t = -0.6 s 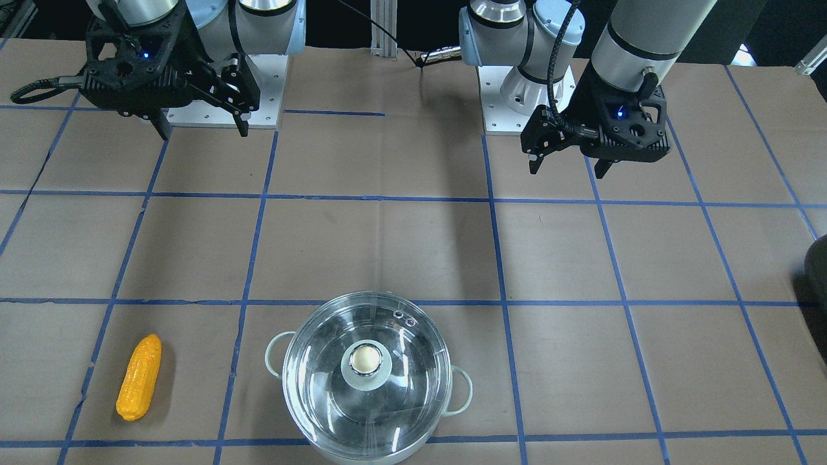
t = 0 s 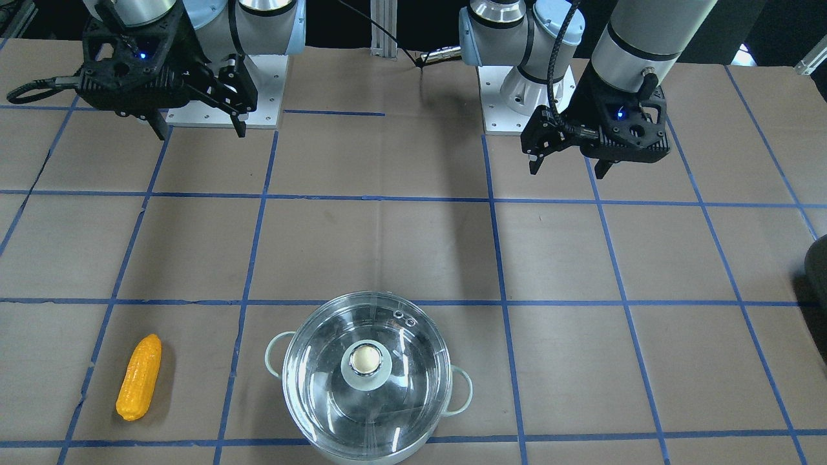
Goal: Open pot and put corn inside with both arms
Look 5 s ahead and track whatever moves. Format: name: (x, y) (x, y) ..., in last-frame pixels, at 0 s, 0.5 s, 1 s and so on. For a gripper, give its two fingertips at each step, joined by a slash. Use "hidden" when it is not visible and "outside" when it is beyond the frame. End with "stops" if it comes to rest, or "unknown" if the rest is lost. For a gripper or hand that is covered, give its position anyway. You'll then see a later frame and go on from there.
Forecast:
yellow corn cob: (140, 377) (140, 377) (140, 377) (140, 377) (141, 377) (142, 377) (138, 364) (129, 337) (120, 309) (115, 293) (117, 294)
robot's left gripper: (593, 177)/(533, 172) (592, 177)/(533, 172) (592, 177)/(532, 172) (592, 179)/(533, 175) (566, 216)/(502, 212) (477, 299)/(410, 295) (418, 338)/(353, 339) (399, 348)/(336, 350) (396, 356)/(334, 358) (393, 364)/(332, 366) (383, 364)/(340, 366)
robot's right gripper: (239, 137)/(169, 140) (219, 142)/(148, 146) (160, 212)/(86, 220) (138, 332)/(75, 343) (165, 377)/(113, 386) (164, 380)/(127, 387) (138, 370)/(115, 374) (125, 308)/(100, 312) (132, 298)/(108, 302) stops

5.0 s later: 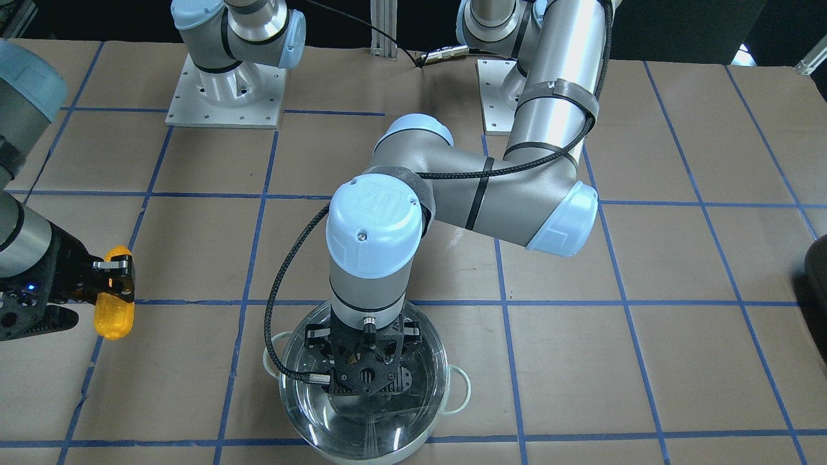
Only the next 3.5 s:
yellow corn cob: (115, 293) (187, 305) (259, 316) (328, 355) (368, 394) (366, 392) stops
glass pot lid with knob: (364, 376) (456, 374) (547, 373) (594, 374) (594, 378) (590, 379) stops
robot's left gripper: (383, 364)/(340, 366) (400, 346)/(365, 346) (542, 337)/(506, 338) (627, 367)/(599, 370) (612, 370)/(586, 372) (613, 381)/(582, 383) (630, 365)/(578, 367) (628, 253)/(563, 255)
robot's right gripper: (134, 298)/(110, 302) (134, 297)/(110, 302) (227, 308)/(201, 311) (358, 349)/(334, 349) (378, 384)/(356, 385) (378, 377)/(342, 378) (309, 271)/(246, 275) (260, 172)/(197, 177)

